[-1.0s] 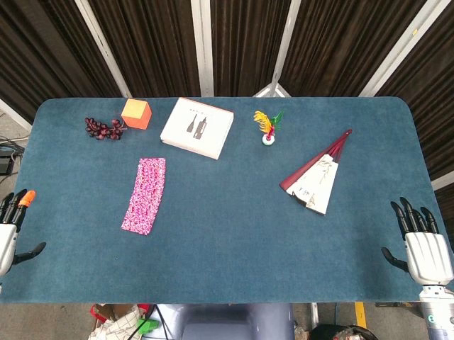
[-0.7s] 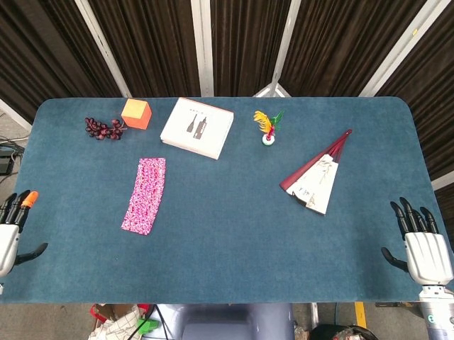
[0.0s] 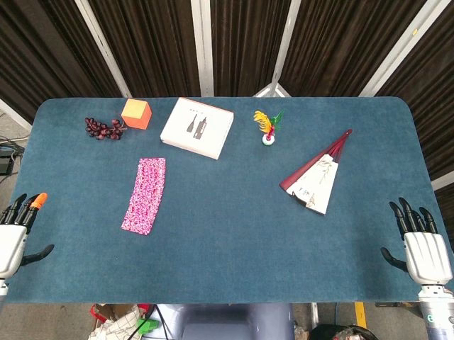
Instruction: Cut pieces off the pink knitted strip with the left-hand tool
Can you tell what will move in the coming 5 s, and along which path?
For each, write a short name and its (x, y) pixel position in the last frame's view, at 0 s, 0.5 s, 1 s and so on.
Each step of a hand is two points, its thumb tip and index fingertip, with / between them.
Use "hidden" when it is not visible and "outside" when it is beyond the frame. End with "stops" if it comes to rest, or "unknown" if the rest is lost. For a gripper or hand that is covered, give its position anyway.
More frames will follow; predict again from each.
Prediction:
pink patterned playing card: (136, 224) (136, 224) (136, 224) (136, 224) (136, 224) (136, 224) (136, 224) (136, 224) (136, 224) (135, 227) (131, 234)
left hand: (53, 246)/(45, 194) (63, 231)/(71, 195) (107, 236)/(124, 211) (117, 244)/(133, 222) (119, 245)/(134, 224) (117, 247)/(132, 227) (117, 244)/(133, 222) (120, 244)/(135, 222) (117, 245)/(132, 223) (117, 249)/(132, 227) (111, 256)/(127, 234)
right hand: (382, 249)/(391, 203) (383, 248)/(392, 202) (384, 247)/(394, 201) (387, 246)/(399, 200) (389, 246)/(402, 200) stops

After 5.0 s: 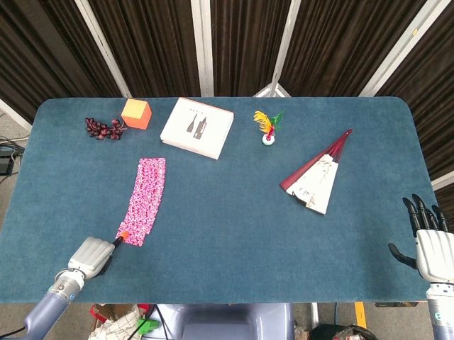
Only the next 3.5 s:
pink patterned playing card: (131, 234) (128, 244) stops
pink patterned playing card: (138, 222) (138, 222) (138, 222) (138, 222) (138, 221) (135, 220) (121, 218) (99, 221)
left hand: (111, 256)/(127, 234) (107, 266)/(125, 244) (104, 271)/(120, 247) (113, 251)/(129, 226) (120, 242)/(134, 219) (119, 243)/(133, 218) (105, 245)/(120, 218) (82, 245)/(94, 220)

